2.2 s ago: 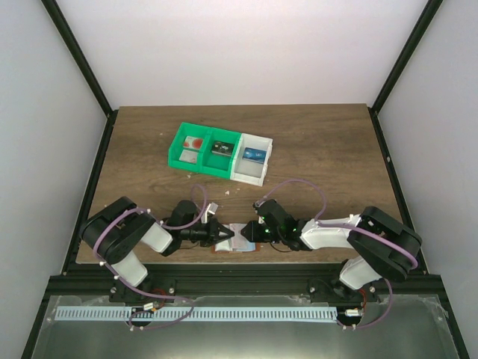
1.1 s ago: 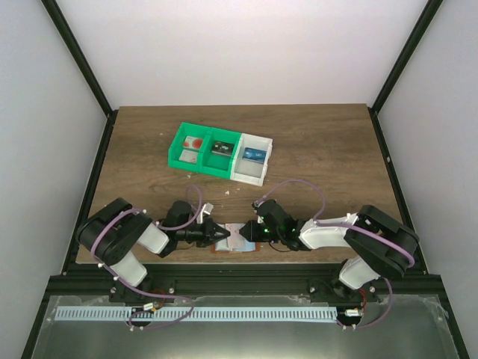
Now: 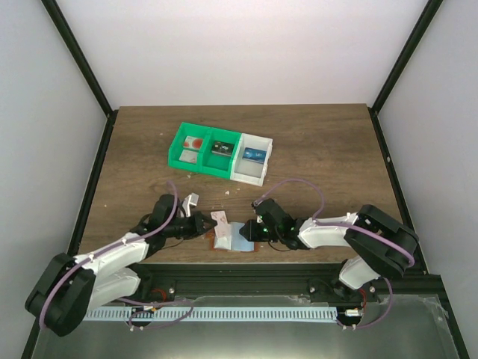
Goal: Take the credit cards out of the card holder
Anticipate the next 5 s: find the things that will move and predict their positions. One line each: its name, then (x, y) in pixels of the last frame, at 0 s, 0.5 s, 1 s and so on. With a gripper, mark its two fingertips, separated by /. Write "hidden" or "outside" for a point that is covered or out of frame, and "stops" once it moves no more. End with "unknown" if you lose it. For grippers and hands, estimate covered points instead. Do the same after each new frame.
white card with pink pattern: (220, 224) (216, 215) (220, 211) (228, 221) (230, 231) (231, 231) (228, 218) (220, 189) (223, 177) (224, 179) (209, 165)
robot's left gripper: (216, 223)/(216, 223) (212, 215)/(212, 215) (215, 210)/(215, 210) (223, 220)/(223, 220) (225, 229)/(225, 229) (226, 230)/(226, 230) (220, 214)/(223, 213) (206, 199)/(205, 193) (211, 193)/(210, 188) (213, 189)/(213, 189) (210, 178)/(210, 178)
robot's right gripper: (241, 231)/(244, 231) (246, 231)/(249, 231) (244, 218)/(249, 217) (237, 216)/(243, 211) (234, 221)/(242, 214) (235, 219)/(235, 219) (235, 208)/(235, 208) (232, 180)/(232, 180) (237, 171)/(237, 171) (239, 176)/(239, 176) (246, 182)/(251, 189)

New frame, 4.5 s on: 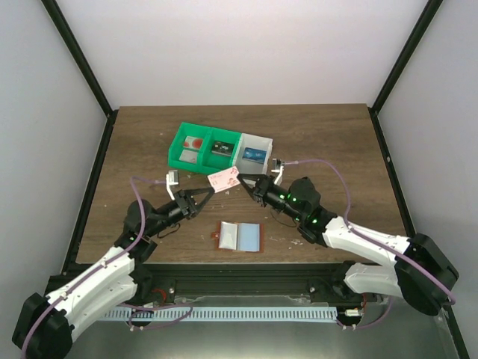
white card with pink pattern: (224, 179) (208, 165) (193, 151) (184, 149) (180, 145) (182, 146) (185, 147) (187, 150) (187, 154) stops
robot's left gripper: (213, 190)/(213, 190) (210, 177)/(210, 177) (183, 157)/(183, 157) (175, 152)/(175, 152) (172, 146)/(172, 146) (174, 149)/(174, 149) (178, 150)/(178, 150) (180, 151)/(180, 151) (178, 149)/(180, 148) (164, 144)/(178, 137) (163, 156)/(183, 155)
robot's right gripper: (239, 176)/(239, 176) (247, 183)/(253, 190) (260, 194)/(270, 198) (260, 201)/(274, 202) (262, 199)/(276, 200) (262, 196)/(276, 199) (262, 196)/(276, 198) (262, 195)/(276, 198) (262, 195)/(276, 197) (261, 200)/(280, 201) (268, 191)/(291, 194)

